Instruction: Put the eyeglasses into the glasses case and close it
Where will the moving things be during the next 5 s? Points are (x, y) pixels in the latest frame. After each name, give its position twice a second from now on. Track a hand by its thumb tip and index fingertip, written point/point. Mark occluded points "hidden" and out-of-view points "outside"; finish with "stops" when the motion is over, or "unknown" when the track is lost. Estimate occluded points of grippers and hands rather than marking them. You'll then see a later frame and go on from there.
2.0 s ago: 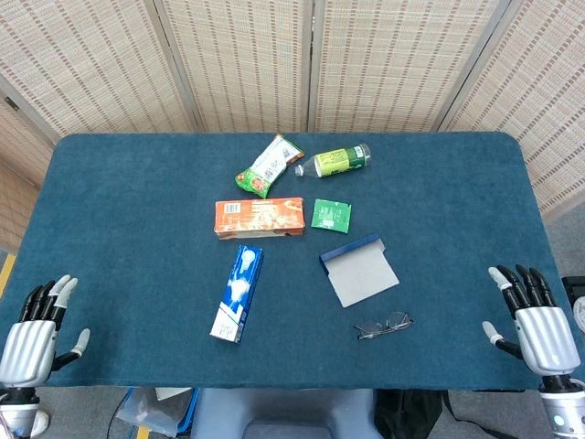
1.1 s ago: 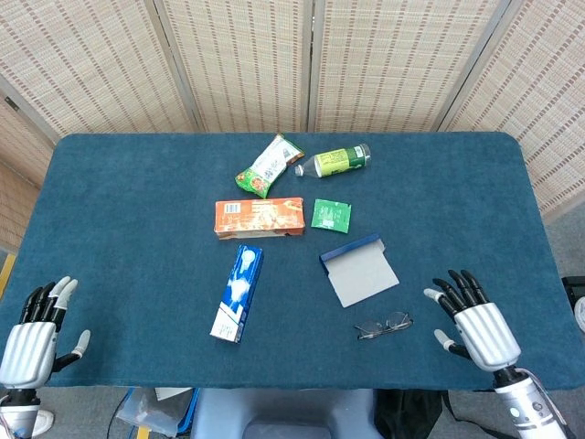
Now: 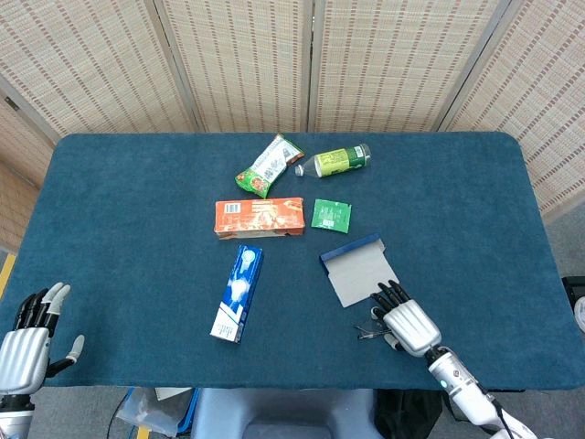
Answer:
thin-framed eyeglasses: (384, 326) (382, 327) (378, 298) (369, 284) (362, 280) (357, 273) (353, 261) (351, 257) stops
left robot hand: (81, 337)/(69, 286) (78, 338)/(65, 288) (81, 338)/(68, 287) (81, 338)/(69, 288) (81, 338)/(69, 289) (76, 341)/(63, 291) (69, 343)/(55, 294) (68, 344)/(52, 294) (70, 344)/(56, 294) (73, 343)/(59, 294) (74, 345)/(60, 295)
right robot hand: (386, 336)/(374, 316) (379, 330)/(369, 316) (378, 306)/(369, 291) (373, 291)/(359, 268) (374, 288)/(349, 244) (364, 281)/(334, 231) (355, 267)/(328, 218) (358, 268)/(331, 220) (370, 285)/(339, 237) (383, 290)/(367, 253) (394, 287)/(372, 244)

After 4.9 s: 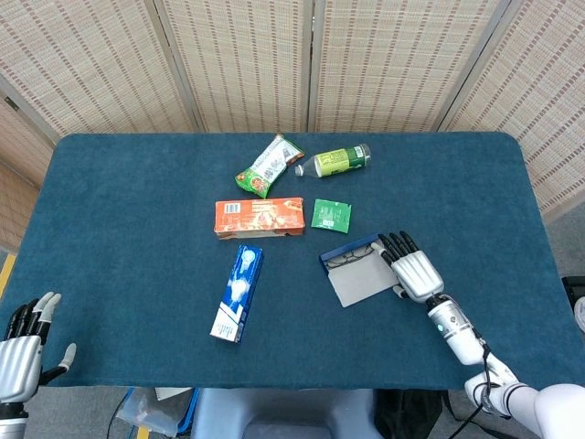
thin-framed eyeglasses: (350, 257) (350, 257) (348, 257) (337, 250) (328, 243) (329, 245) (336, 253) (349, 268) hidden hidden hidden
blue folding glasses case: (359, 270) (359, 270) (358, 269) (345, 262) (334, 254) (334, 253) (341, 261) (351, 270) (351, 267) stops
left robot hand: (74, 345)/(60, 294) (74, 345)/(60, 295) (72, 345)/(57, 295) (71, 345)/(56, 295) (70, 345)/(56, 295) (70, 344)/(56, 295) (70, 345)/(57, 295) (73, 344)/(60, 294) (70, 346)/(55, 296) (64, 348)/(48, 299) (66, 348)/(50, 299)
right robot hand: (394, 287)/(372, 244) (393, 287)/(370, 243) (391, 286)/(368, 243) (378, 278)/(357, 240) (364, 270)/(351, 243) (356, 269)/(348, 247) (363, 280)/(357, 259) (376, 282)/(369, 264) (372, 266)/(363, 247) (363, 255)/(346, 222) (370, 271)/(350, 234)

